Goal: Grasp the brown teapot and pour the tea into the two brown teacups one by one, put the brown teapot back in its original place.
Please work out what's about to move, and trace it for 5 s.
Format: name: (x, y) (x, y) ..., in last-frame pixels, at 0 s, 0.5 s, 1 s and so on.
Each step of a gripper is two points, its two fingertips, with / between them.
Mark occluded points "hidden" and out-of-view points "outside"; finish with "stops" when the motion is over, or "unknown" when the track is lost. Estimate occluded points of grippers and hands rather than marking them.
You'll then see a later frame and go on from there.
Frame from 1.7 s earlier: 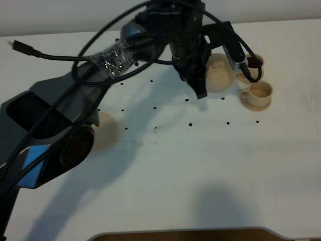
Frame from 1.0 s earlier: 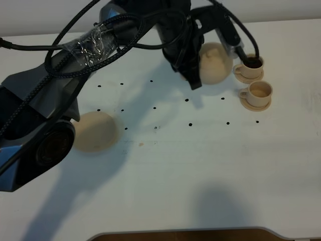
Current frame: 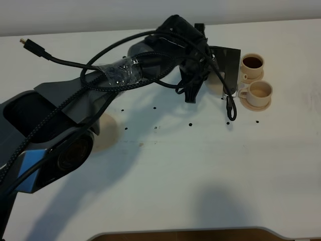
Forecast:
brown teapot: (219, 76) (232, 72) (231, 68) (229, 66) (237, 65) (244, 59) (247, 61) (249, 61) (250, 59) (252, 57) (253, 55)
black robot gripper: (198, 70)/(196, 76) (211, 64)/(209, 70) (211, 59)/(208, 64) (212, 55)/(208, 60) (221, 52)/(217, 56) (230, 45)/(225, 50) (236, 45)/(230, 49) (239, 44)/(233, 47) (240, 41)/(234, 44) (241, 38)/(235, 41) (242, 35)/(236, 38)

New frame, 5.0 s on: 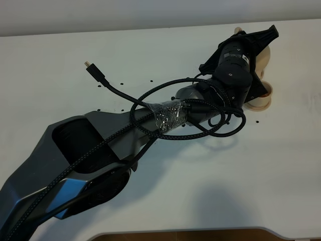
brown teapot: (253, 55) (254, 54) (256, 53) (257, 53) (258, 53) (261, 52) (264, 51) (266, 49) (259, 54) (240, 57) (190, 45)
black robot gripper: (242, 35)/(236, 38) (244, 33)/(238, 35) (247, 33)/(241, 34) (250, 32)/(244, 34) (252, 32)/(246, 33) (255, 30)/(249, 31) (260, 29)/(254, 30) (263, 28)/(257, 28) (252, 34)/(246, 36) (226, 42)/(222, 46) (164, 47)/(165, 53)

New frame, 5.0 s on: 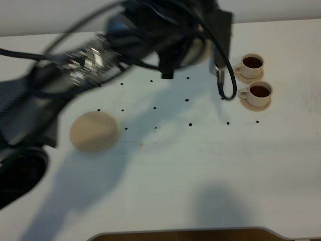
brown teapot: (190, 45) (164, 27) (124, 76) (97, 111) (91, 119) (91, 121) (89, 123) stops
black robot gripper: (164, 47)/(165, 53) (137, 40)/(141, 45) (105, 93)/(110, 97) (83, 132)/(89, 134) (78, 143)/(84, 144) (80, 144)/(86, 145) (78, 146)/(84, 147) (79, 147)/(85, 148) (80, 148)/(86, 149) (74, 149)/(84, 151) (54, 153)/(70, 157)

